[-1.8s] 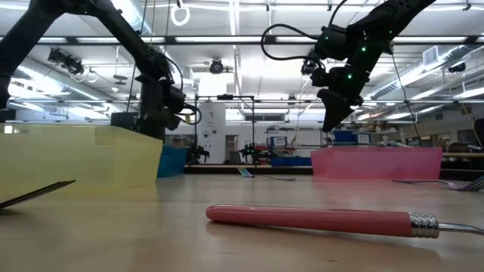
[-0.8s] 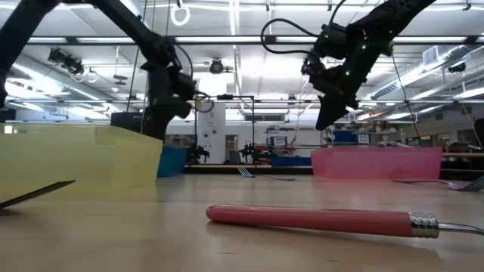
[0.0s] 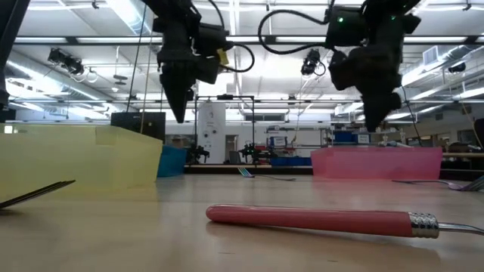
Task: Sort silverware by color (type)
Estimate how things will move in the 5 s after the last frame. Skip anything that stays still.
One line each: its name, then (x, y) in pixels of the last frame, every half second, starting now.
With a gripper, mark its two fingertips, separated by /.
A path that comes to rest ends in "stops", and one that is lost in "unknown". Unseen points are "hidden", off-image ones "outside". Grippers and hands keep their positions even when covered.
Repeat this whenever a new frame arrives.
dark metal fork: hidden hidden hidden hidden hidden hidden hidden (473, 126) (422, 95) (369, 58) (343, 38)
robot's left gripper: (180, 122)/(179, 119) (184, 116)/(182, 113) (189, 112)/(186, 108) (193, 111)/(190, 107) (194, 111)/(192, 106) (195, 111)/(193, 106) (195, 111)/(193, 107) (195, 111)/(193, 107) (241, 96)/(241, 92) (292, 78)/(294, 73) (308, 69)/(310, 64)
robot's right gripper: (369, 126)/(371, 130) (437, 114)/(437, 120) outside outside outside outside outside outside (400, 87)/(400, 87) (346, 34)/(347, 34) (332, 24)/(333, 25)

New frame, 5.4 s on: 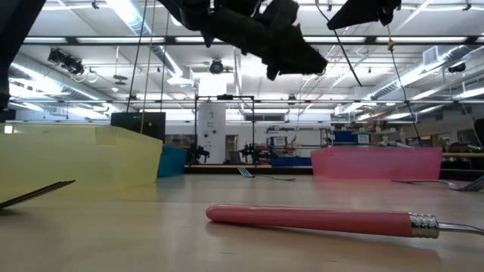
dark metal fork: (339, 41) (338, 41) (335, 42) (330, 45) (324, 48) (319, 48) (317, 49) (315, 52) (304, 52) (269, 51) (204, 54)
robot's left gripper: (323, 67)/(327, 61) (330, 47)/(336, 40) (325, 49)/(332, 41) (323, 47)/(330, 39) (320, 50)/(326, 42) (321, 48)/(323, 46) (321, 48)/(321, 48) (321, 49)/(321, 49) (319, 54)/(319, 54) (275, 60)/(275, 60) (207, 63)/(207, 63)
robot's right gripper: (330, 27)/(330, 28) (329, 26)/(329, 26) (327, 30)/(327, 30) (325, 33)/(325, 33) (315, 34)/(315, 34) (313, 32)/(314, 32) (312, 34)/(312, 34) (310, 32)/(313, 35) (313, 27)/(316, 30) (325, 11)/(326, 16) (326, 7)/(327, 12)

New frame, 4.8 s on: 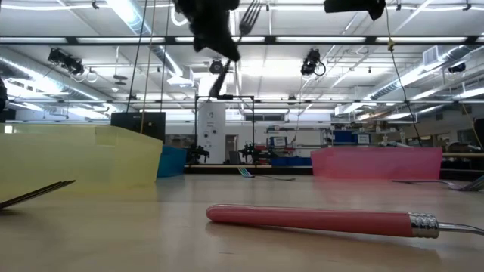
dark metal fork: (234, 50) (158, 60) (130, 58) (87, 108) (61, 144) hidden hidden hidden hidden hidden hidden
robot's left gripper: (237, 59)/(237, 59) (156, 69)/(156, 69) (125, 63)/(125, 63) (78, 110)/(78, 110) (45, 156)/(44, 156) (56, 157)/(54, 158) (81, 158)/(79, 159) (141, 128)/(139, 129) (178, 109)/(179, 109) (195, 103)/(197, 104) (204, 98)/(205, 98)
robot's right gripper: (326, 6)/(326, 11) (327, 9)/(327, 13) (329, 12)/(329, 16) (330, 14)/(330, 18) (330, 14)/(330, 18) (330, 14)/(330, 18) (327, 16)/(327, 20) (297, 52)/(299, 54) (276, 101)/(279, 101) (264, 132)/(268, 132) (255, 158)/(259, 159)

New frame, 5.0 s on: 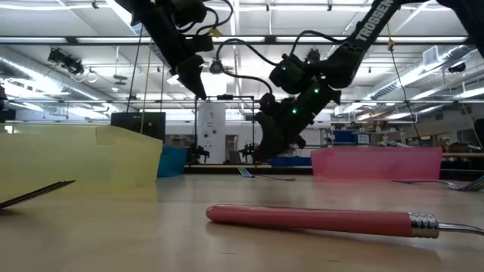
iridescent metal fork: (266, 175) (266, 175) (267, 175) (268, 172) (267, 147) (264, 108) (258, 96) (256, 88) stops
robot's left gripper: (204, 98)/(205, 98) (203, 98)/(204, 99) (203, 98)/(204, 99) (203, 98)/(204, 99) (204, 100)/(204, 100) (206, 100)/(207, 99) (224, 96)/(226, 94) (236, 80)/(239, 78) stops
robot's right gripper: (255, 158)/(259, 159) (254, 175)/(258, 175) (259, 183)/(261, 183) (260, 176)/(260, 176) (256, 142)/(256, 143) (251, 100)/(251, 100) (247, 89)/(247, 89) (247, 84)/(248, 84) (247, 82)/(247, 82) (245, 81)/(245, 81) (248, 83)/(248, 83)

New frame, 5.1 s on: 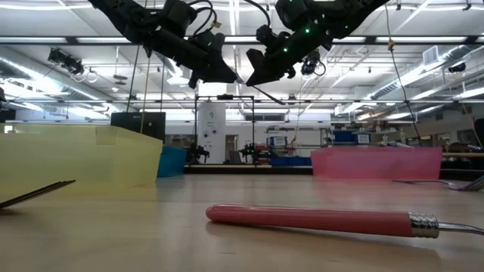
iridescent metal fork: (256, 88) (254, 85) (253, 83) (245, 83) (211, 87) (177, 91) (147, 104) hidden hidden hidden hidden
robot's left gripper: (234, 81)/(236, 78) (234, 78)/(237, 75) (236, 73)/(238, 71) (237, 71)/(237, 71) (232, 75)/(232, 75) (192, 74)/(192, 74) (150, 95)/(150, 95) (142, 119)/(142, 119) (144, 142)/(144, 143) (145, 147)/(145, 149) (171, 139)/(171, 141)
robot's right gripper: (248, 83)/(248, 83) (246, 79)/(246, 79) (242, 75)/(243, 75) (242, 75)/(243, 75) (243, 73)/(247, 74) (262, 61)/(266, 61) (274, 69)/(278, 69) (286, 76)/(290, 75) (291, 69)/(294, 68) (297, 66)/(300, 65) (313, 68)/(316, 68)

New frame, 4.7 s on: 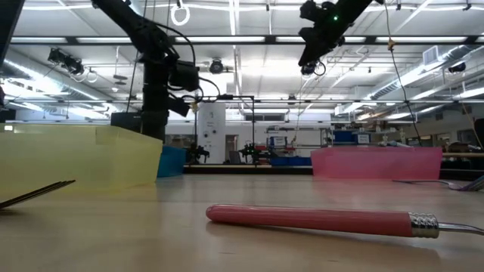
pink-handled spoon: (371, 222) (371, 222) (371, 222) (371, 222) (371, 222) (371, 222) (371, 222) (371, 222) (371, 222) (365, 225) (357, 219)
robot's left gripper: (154, 146)/(154, 148) (186, 130)/(186, 132) (204, 120)/(202, 122) (202, 116)/(199, 118) (195, 110)/(191, 111) (164, 107)/(158, 108) (153, 104)/(146, 104) (157, 103)/(151, 103) (159, 103)/(153, 103) (164, 102)/(158, 101) (164, 102)/(159, 101)
robot's right gripper: (299, 64)/(302, 64) (328, 72)/(331, 73) (372, 76)/(376, 80) (368, 45)/(370, 57) (373, 47)/(368, 63) (330, 44)/(322, 68) (377, 14)/(354, 67) (476, 66)/(412, 109) (461, 160)/(403, 172) outside/(421, 243) (435, 244)/(406, 233)

